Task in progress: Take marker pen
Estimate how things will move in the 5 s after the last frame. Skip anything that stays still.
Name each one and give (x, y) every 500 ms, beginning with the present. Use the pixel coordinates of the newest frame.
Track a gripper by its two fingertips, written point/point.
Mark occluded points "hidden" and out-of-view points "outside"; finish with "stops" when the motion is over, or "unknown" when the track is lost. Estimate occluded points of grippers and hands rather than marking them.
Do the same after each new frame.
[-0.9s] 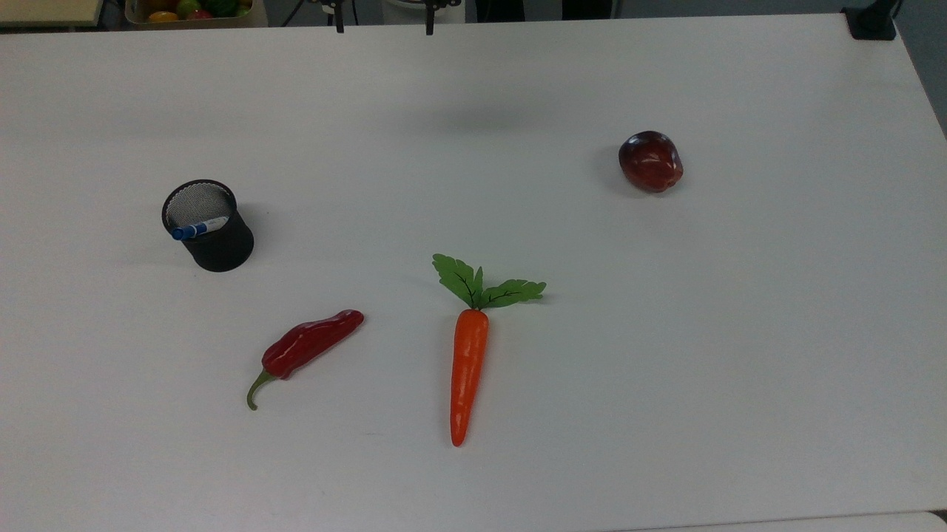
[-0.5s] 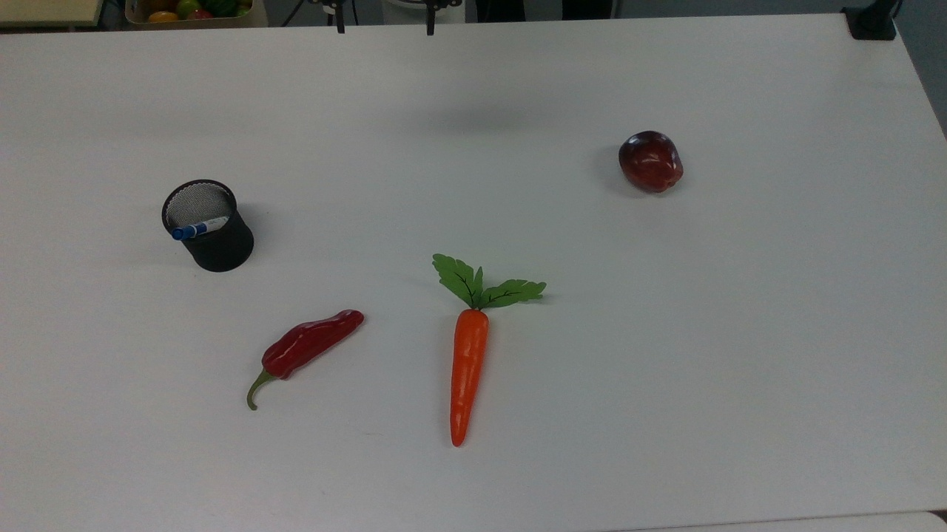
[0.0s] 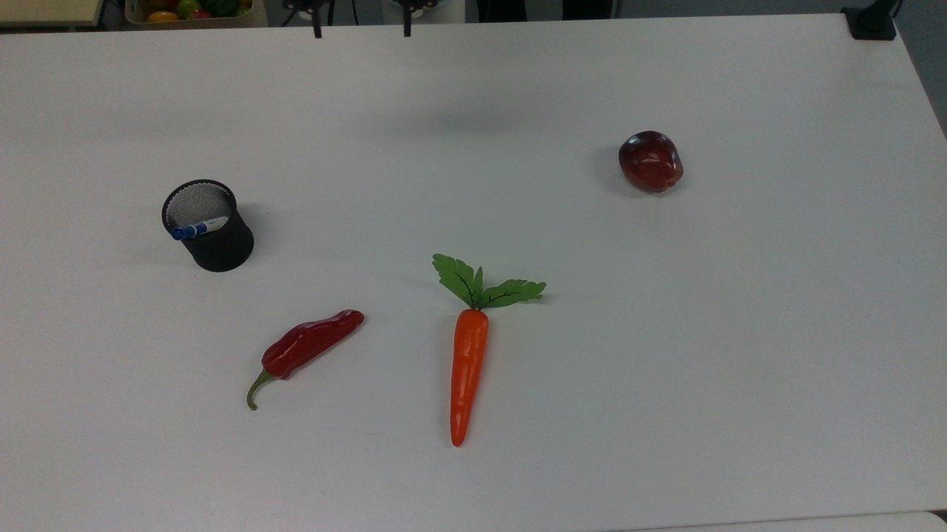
blue and white marker pen: (204, 226) (204, 226) (204, 226) (204, 226) (204, 226) (207, 226) (190, 220) (170, 170) (317, 142) (433, 138) (470, 155)
gripper: (321, 33)/(401, 31) (224, 106)/(303, 104) (162, 165)/(236, 170) (147, 223)/(204, 229) (165, 237)/(194, 240) (178, 241)/(192, 242) (160, 232)/(175, 234) (115, 160)/(133, 163) (285, 152)/(301, 153) (444, 149)/(458, 148) (467, 180)/(480, 180)

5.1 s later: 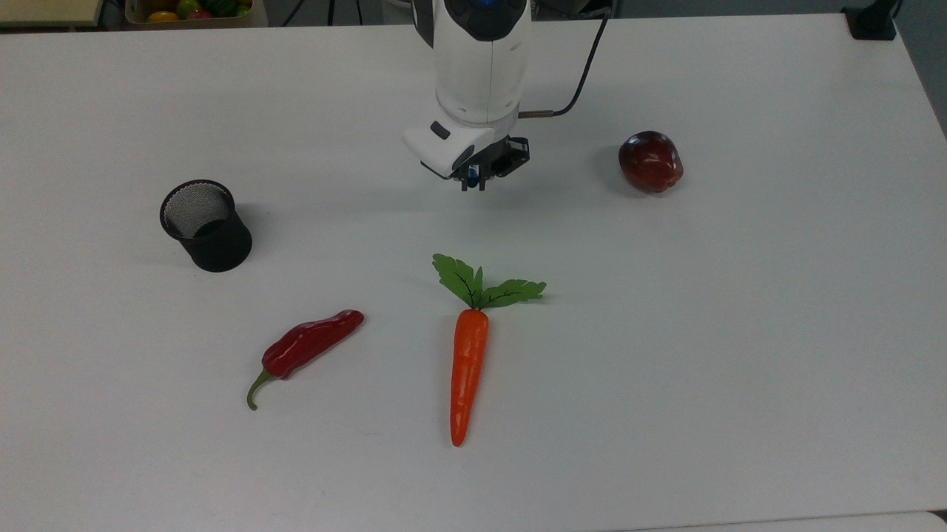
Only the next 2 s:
blue and white marker pen: (471, 161) (472, 174) (473, 185) stops
gripper: (467, 185)/(480, 184) (468, 188)/(483, 187) (445, 186)/(508, 183) (424, 147)/(495, 146) (347, 35)/(427, 41)

